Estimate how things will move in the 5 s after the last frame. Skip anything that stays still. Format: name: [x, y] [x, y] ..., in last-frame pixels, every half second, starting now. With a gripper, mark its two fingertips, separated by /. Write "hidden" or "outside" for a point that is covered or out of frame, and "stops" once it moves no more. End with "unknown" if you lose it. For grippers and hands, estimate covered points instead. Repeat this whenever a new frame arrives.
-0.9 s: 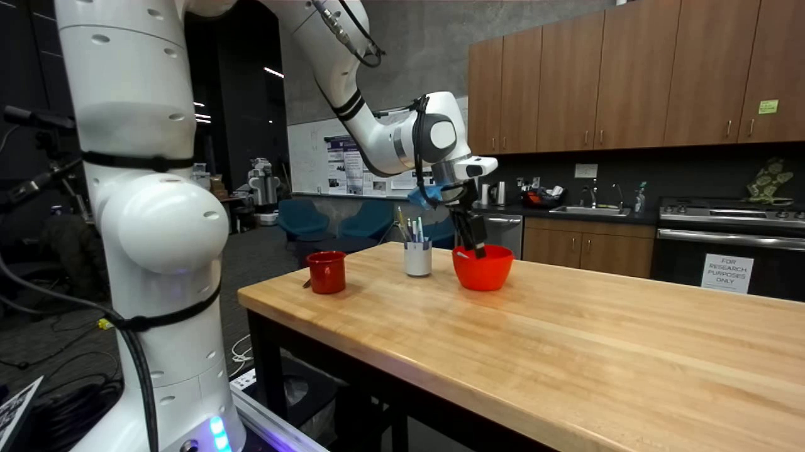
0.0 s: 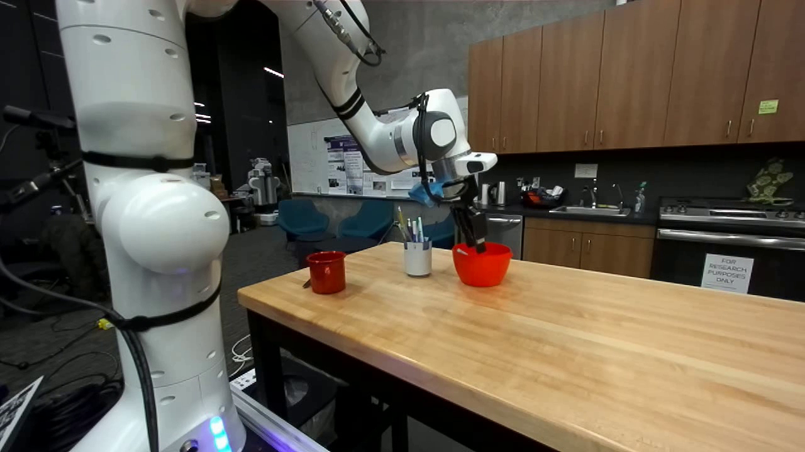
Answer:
white and teal marker: [474, 259] [474, 259] [474, 259] [474, 259] [478, 260] [480, 256] [476, 239] [456, 218] [425, 212] [412, 214] [409, 224]
gripper: [481, 253]/[471, 247] [477, 249]/[460, 239] [473, 251]/[454, 242] [469, 257]/[452, 248] [466, 254]/[459, 251] [465, 251]/[463, 250] [465, 228]/[463, 227] [438, 200]/[436, 199] [405, 190]/[403, 189] [397, 191]/[396, 190] [394, 202]/[393, 201]

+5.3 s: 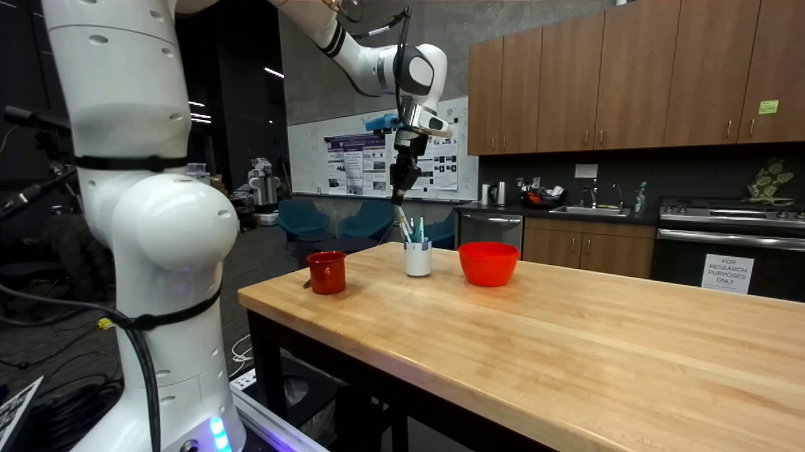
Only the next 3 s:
gripper: [395, 206]/[394, 205] [402, 211]/[397, 209] [423, 201]/[408, 198] [447, 192]/[423, 190] [457, 194]/[427, 191] [464, 193]/[430, 190] [466, 188]/[429, 184]

